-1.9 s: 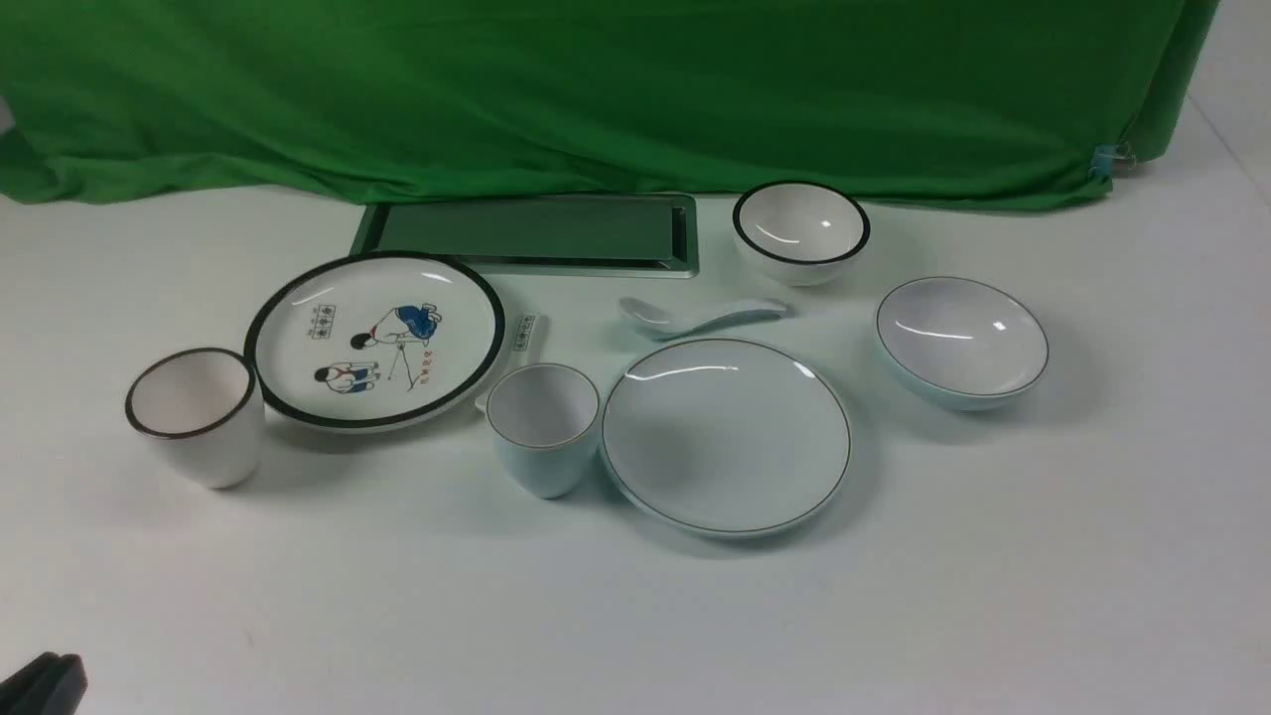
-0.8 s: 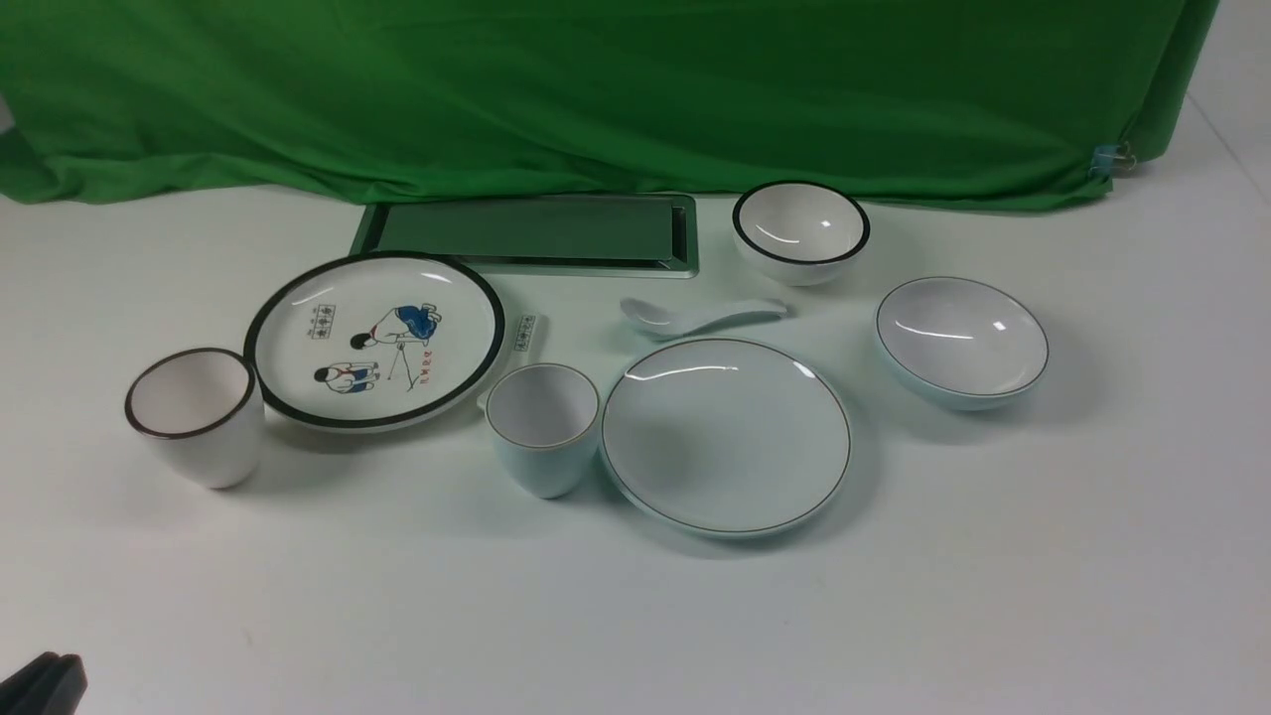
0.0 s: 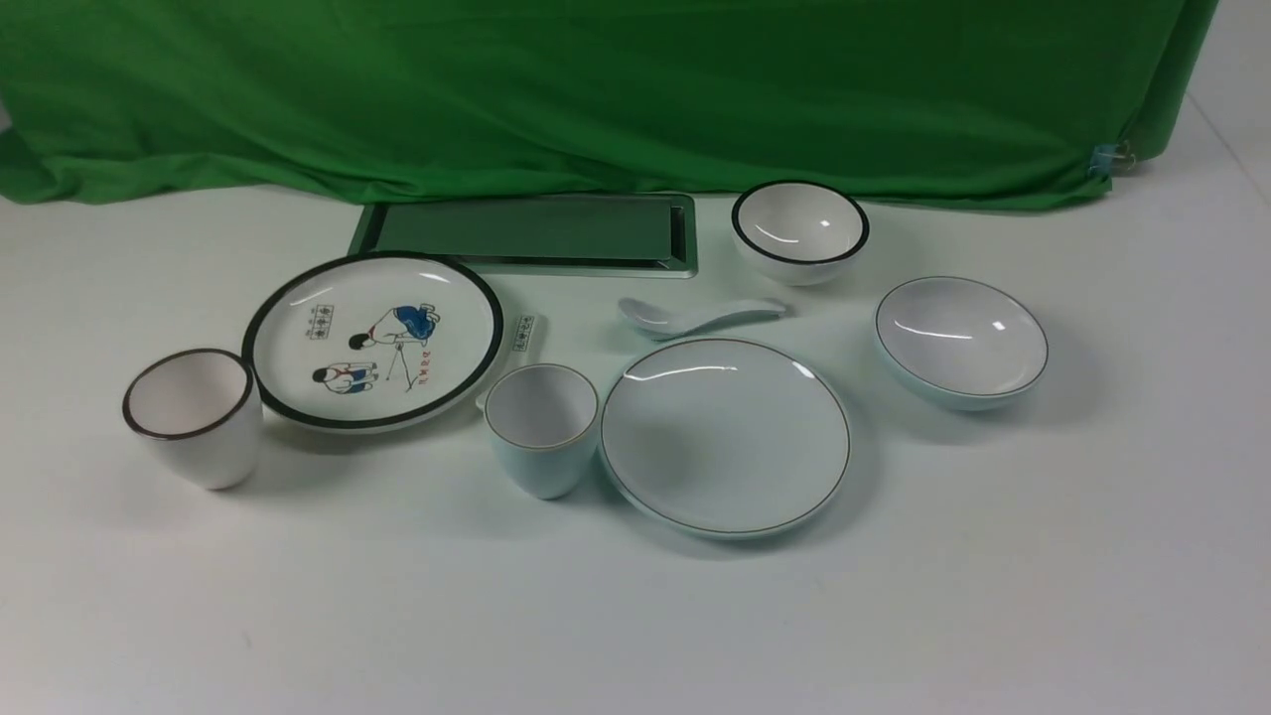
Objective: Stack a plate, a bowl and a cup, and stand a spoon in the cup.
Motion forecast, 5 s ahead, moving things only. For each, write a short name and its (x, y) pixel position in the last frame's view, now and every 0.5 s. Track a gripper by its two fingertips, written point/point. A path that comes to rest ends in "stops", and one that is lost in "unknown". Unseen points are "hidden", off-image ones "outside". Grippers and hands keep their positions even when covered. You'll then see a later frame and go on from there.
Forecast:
pale blue bowl: (961, 344) (961, 344) (961, 344) (955, 338) (889, 336) (729, 413) stops
pale blue cup: (542, 429) (542, 429) (542, 429) (542, 429) (542, 429) (544, 422) (585, 396) (727, 406) stops
robot's left gripper: outside outside (423, 368)/(427, 368) (473, 374)/(488, 378) (461, 369)/(522, 383) (483, 412)/(537, 425) (545, 313)/(549, 314) (700, 376)/(704, 378) (639, 212)/(695, 243) (471, 251)/(499, 267) (443, 290)/(467, 306)
robot's right gripper: outside outside (1050, 308)/(1103, 293) (996, 332)/(1037, 325) (922, 297)/(930, 296) (780, 387)/(791, 384) (786, 314)/(827, 299) (844, 272)/(888, 254) (780, 263)/(838, 231) (681, 319)/(728, 280) (704, 313)/(749, 283)

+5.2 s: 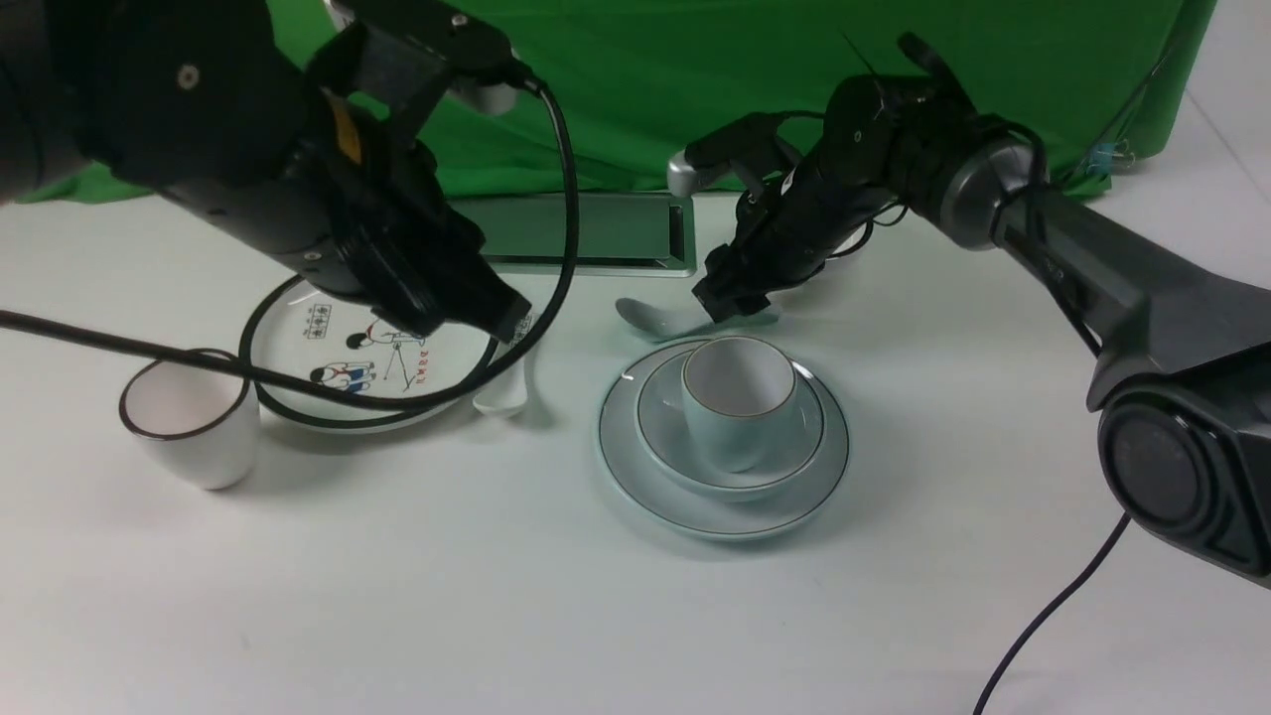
pale blue ceramic spoon: (693, 318) (691, 318) (706, 292) (747, 278) (865, 353) (958, 434) (966, 421) (963, 421) (962, 477) (968, 530) (944, 495)
robot's left gripper: (442, 284)/(466, 299) (444, 280)/(469, 296) (443, 277)/(469, 294) (442, 262)/(469, 278) (401, 271)/(431, 286) (380, 382)/(409, 396) (381, 376)/(410, 391) (398, 345)/(427, 360) (394, 352)/(423, 367) (374, 383)/(402, 396) (269, 285)/(269, 285)
robot's right gripper: (711, 308)/(744, 287) (708, 315)/(743, 293) (738, 314)/(752, 304) (753, 269)/(760, 264) (900, 359)/(906, 355) (987, 482)/(988, 475) (987, 371)/(1004, 343) (922, 358)/(923, 358) (879, 458)/(880, 457) (948, 505)/(961, 497) (951, 501)/(1001, 497)

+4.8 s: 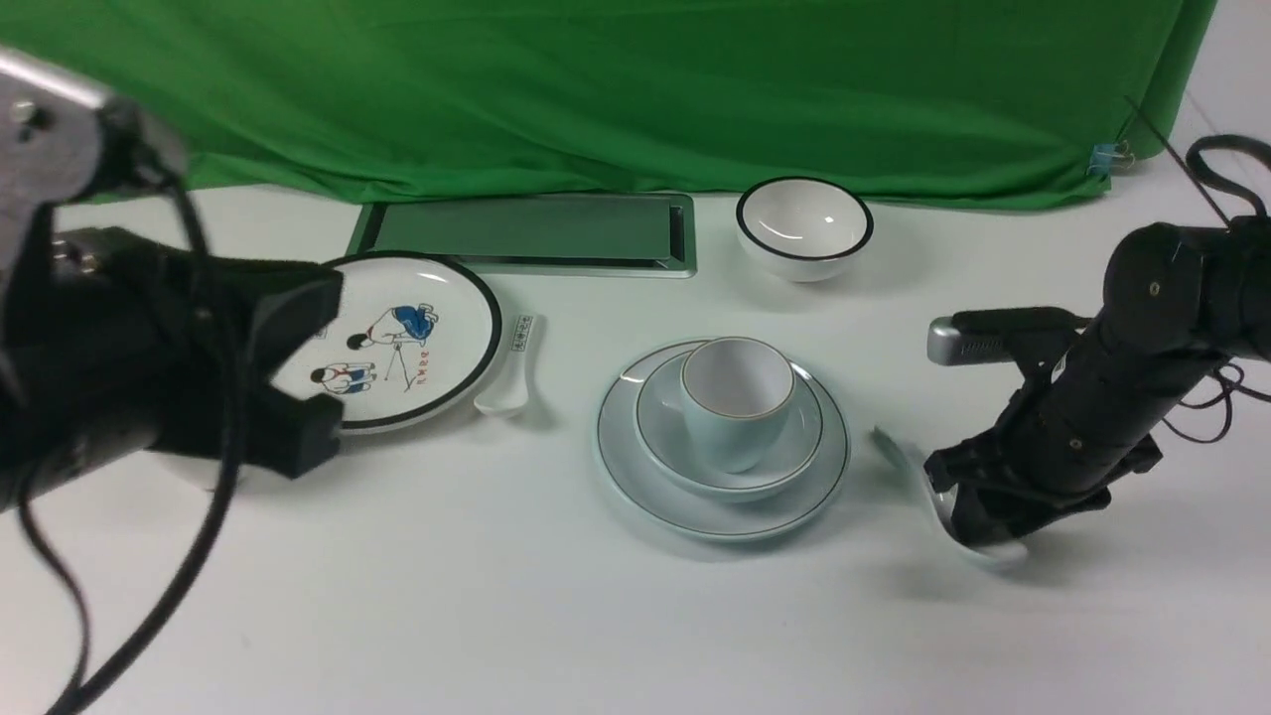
pale blue ceramic spoon: (945, 506) (941, 479) (941, 479) (975, 447) (755, 248) (722, 338) (714, 354) stops
robot's left gripper: (324, 289)/(325, 290) (259, 313)/(260, 313) (273, 324)/(273, 324) (272, 328)/(272, 328) (271, 327)/(271, 327) (263, 324)/(263, 324) (256, 331)/(256, 331) stops
robot's right gripper: (960, 531)/(1009, 524) (942, 488)/(985, 481) (891, 441)/(933, 430) (913, 402)/(932, 394) (723, 192)/(747, 181) (667, 247)/(710, 222) (980, 187)/(983, 185) (1065, 554)/(1072, 548) outside outside outside

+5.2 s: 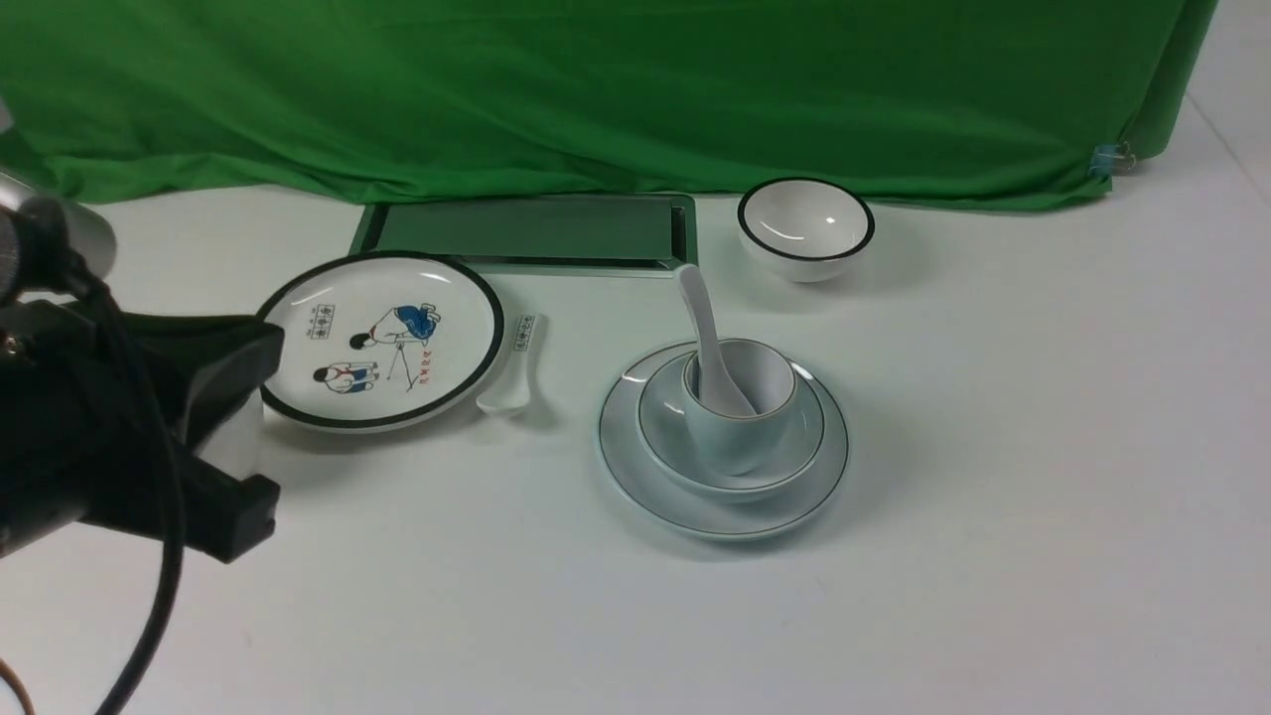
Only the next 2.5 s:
robot's left gripper: (259, 340)/(261, 341) (109, 497)/(111, 498) (88, 665)/(89, 665) (65, 660)/(66, 661) stops

